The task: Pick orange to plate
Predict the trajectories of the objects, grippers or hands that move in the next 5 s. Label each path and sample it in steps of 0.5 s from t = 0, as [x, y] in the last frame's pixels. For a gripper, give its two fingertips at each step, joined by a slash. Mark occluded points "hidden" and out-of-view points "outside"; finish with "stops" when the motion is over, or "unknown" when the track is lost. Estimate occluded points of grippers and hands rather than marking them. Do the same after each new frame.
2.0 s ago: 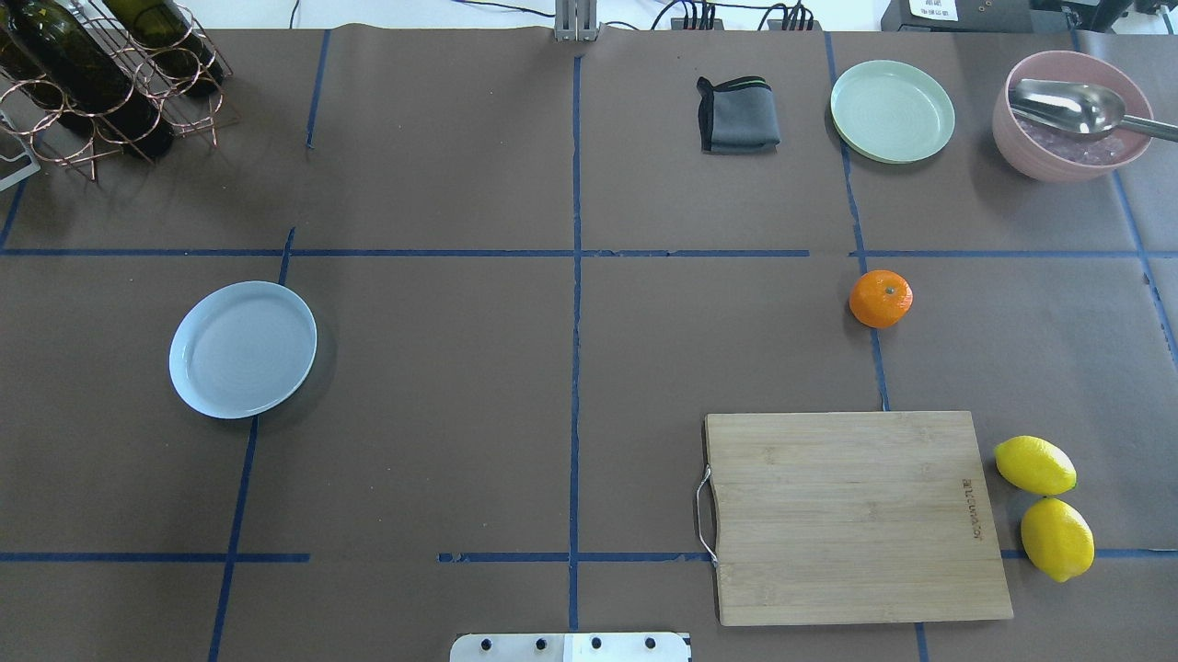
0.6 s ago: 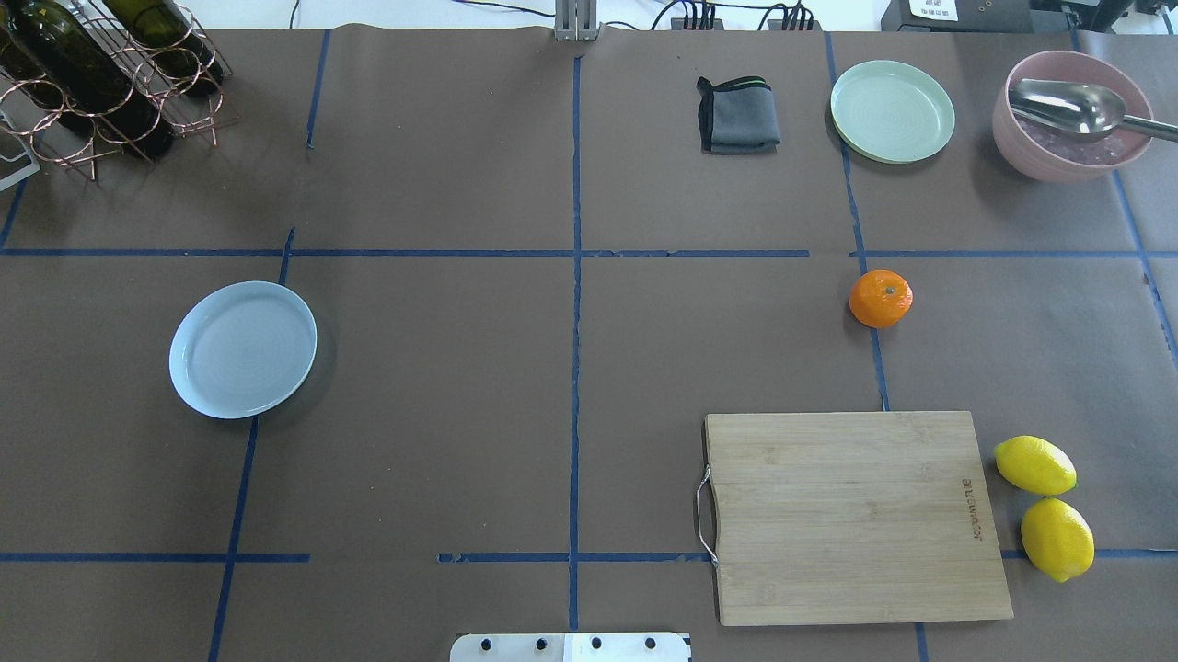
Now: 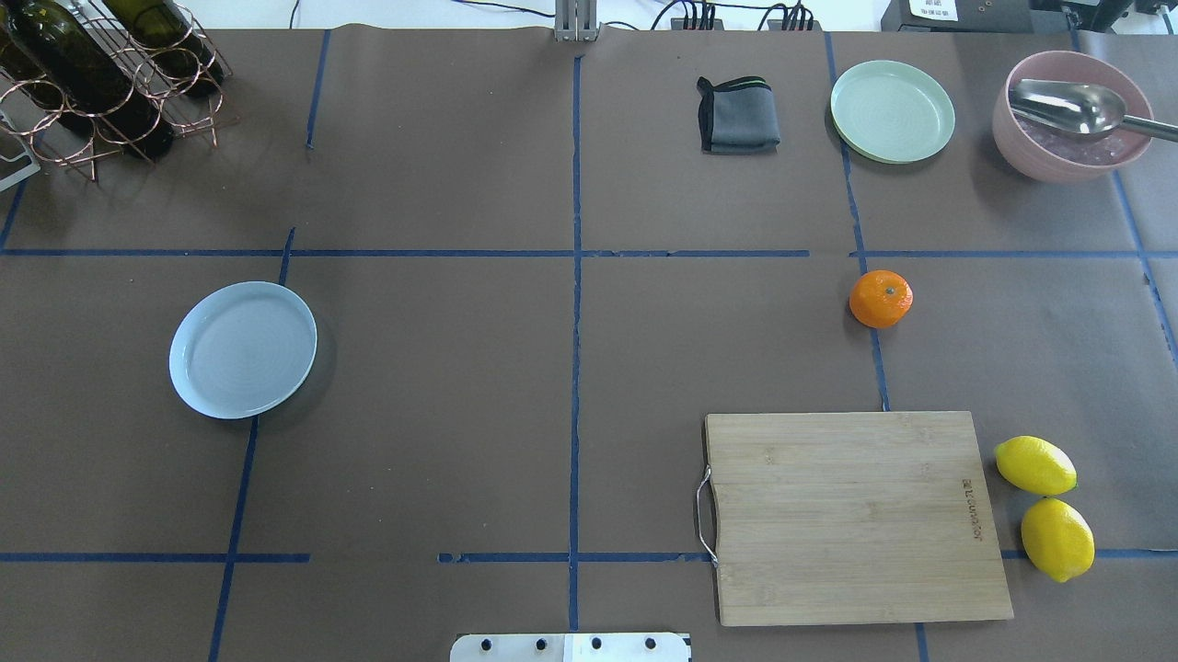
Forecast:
light blue plate: [243, 349] [243, 349] [243, 349] [243, 349] [243, 349] [279, 328] [378, 282] [509, 266] [584, 308] stops
robot's left gripper: outside [60, 219]/[120, 242] [124, 277]/[180, 288] [159, 308]/[208, 316] [190, 319]/[205, 321] [215, 309]/[216, 309] [312, 259]/[314, 260] [475, 266]/[476, 265] [525, 305]/[527, 305] [516, 308]/[520, 308] [445, 284]/[497, 290]

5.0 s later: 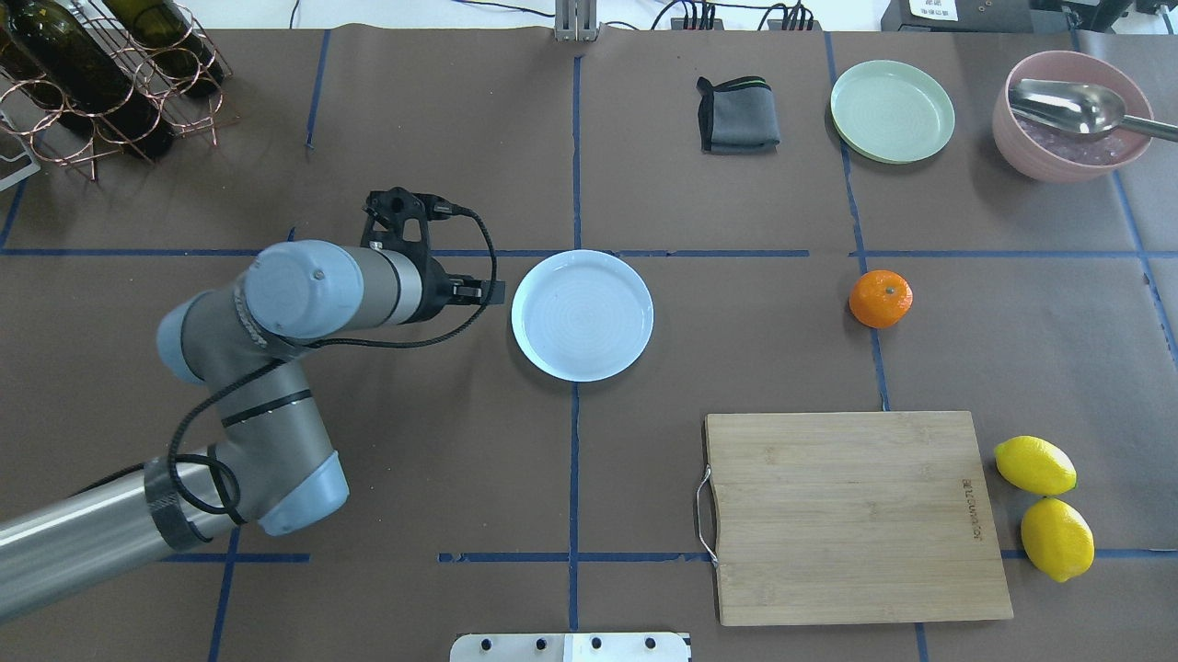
orange: [880, 298] [880, 298] [880, 298] [880, 298] [880, 298] [880, 298] [880, 298] [878, 297] [862, 292] [795, 288] [661, 288]
robot's left gripper: [432, 278]/[488, 286] [239, 163]/[304, 201] outside/[57, 206] outside outside outside outside outside outside outside outside
robot's right gripper: outside outside outside outside outside [973, 247]/[1037, 231] [866, 272]/[928, 258] [849, 291]/[909, 276] [846, 302]/[896, 289] [778, 278]/[828, 268] [611, 285]/[666, 285]

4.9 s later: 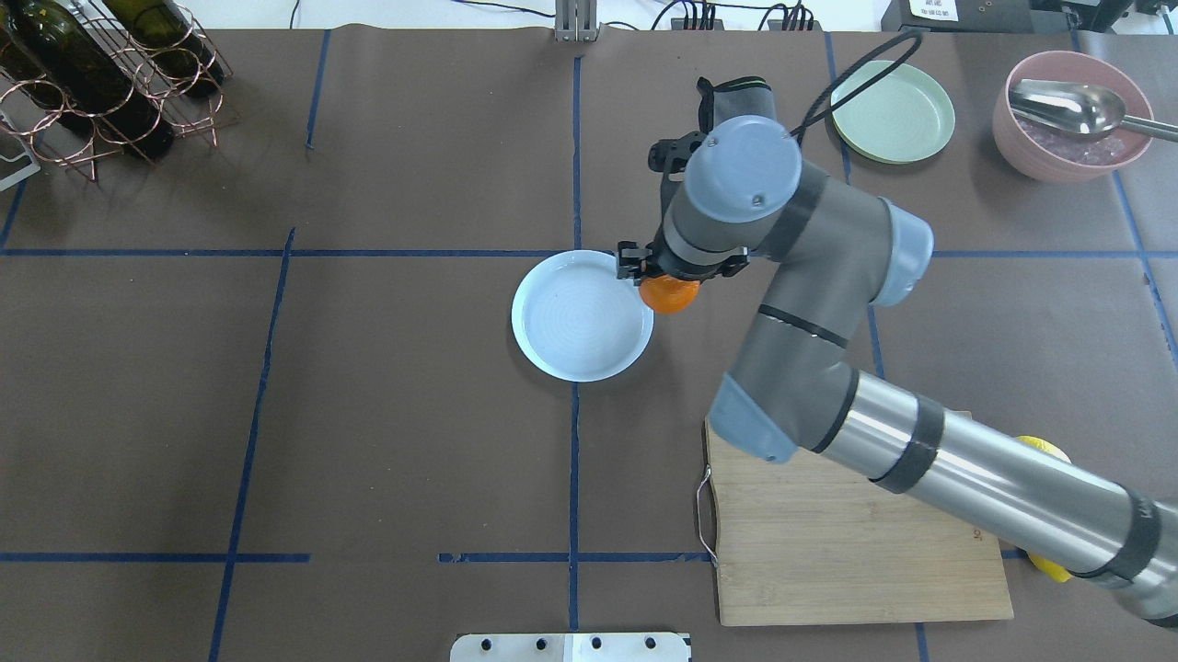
orange: [670, 285] [629, 300] [589, 315] [581, 310] stops
robot's right gripper: [644, 278]/[699, 276] [550, 321]/[603, 323] [554, 308]/[607, 310] [560, 295]/[618, 298] [547, 266]/[615, 273] [680, 180]/[758, 180] [977, 167]/[1049, 144] outside outside outside outside

